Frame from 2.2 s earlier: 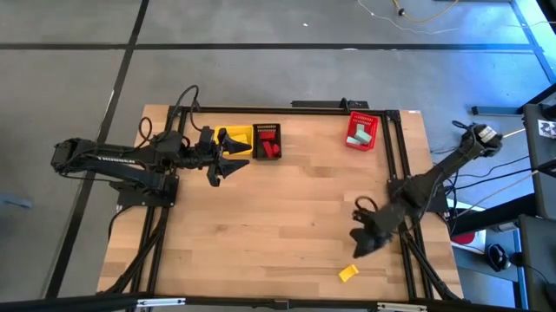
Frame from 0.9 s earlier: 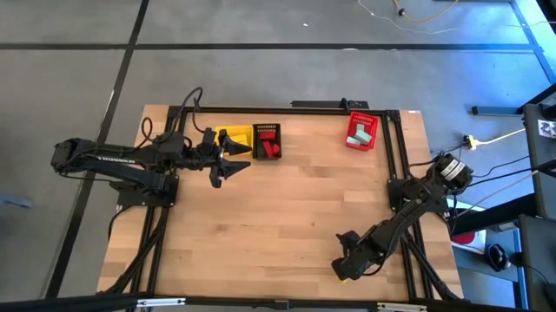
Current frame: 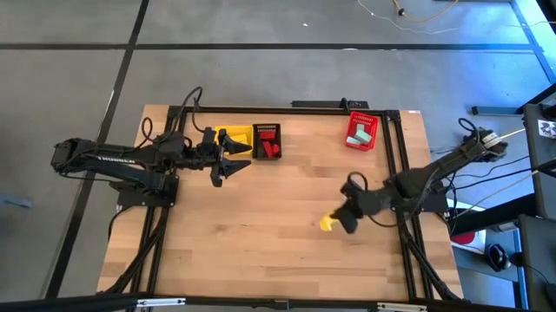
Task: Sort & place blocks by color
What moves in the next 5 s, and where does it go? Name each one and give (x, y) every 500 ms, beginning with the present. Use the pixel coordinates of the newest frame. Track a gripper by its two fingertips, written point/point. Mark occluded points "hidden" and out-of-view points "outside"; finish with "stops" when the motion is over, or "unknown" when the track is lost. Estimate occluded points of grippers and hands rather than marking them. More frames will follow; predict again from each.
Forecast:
yellow block: (328, 223) (301, 177) (300, 168) (300, 166) (272, 154) (250, 146) (241, 144) stops
robot's right gripper: (333, 217)/(334, 216) (304, 174)/(304, 173) (302, 161)/(302, 160) (302, 160)/(302, 159) (279, 152)/(280, 151) (248, 138)/(249, 137) (242, 136)/(247, 136) (244, 122)/(249, 121) (276, 143)/(279, 136) (311, 168)/(309, 158) (313, 175)/(311, 161)

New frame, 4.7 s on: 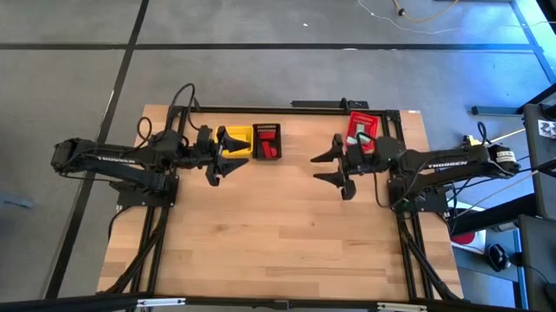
robot's left gripper: (251, 145)/(248, 159) (250, 158)/(249, 165) (225, 158)/(225, 158) (212, 164)/(212, 164) (220, 175)/(220, 175) stops
robot's right gripper: (313, 174)/(311, 161) (313, 175)/(311, 162) (313, 175)/(311, 162) (314, 174)/(311, 162) (313, 171)/(311, 161) (318, 183)/(313, 173) (333, 183)/(330, 176) (346, 176)/(346, 176) (350, 174)/(350, 174) (343, 176)/(343, 176) (343, 174)/(343, 173)

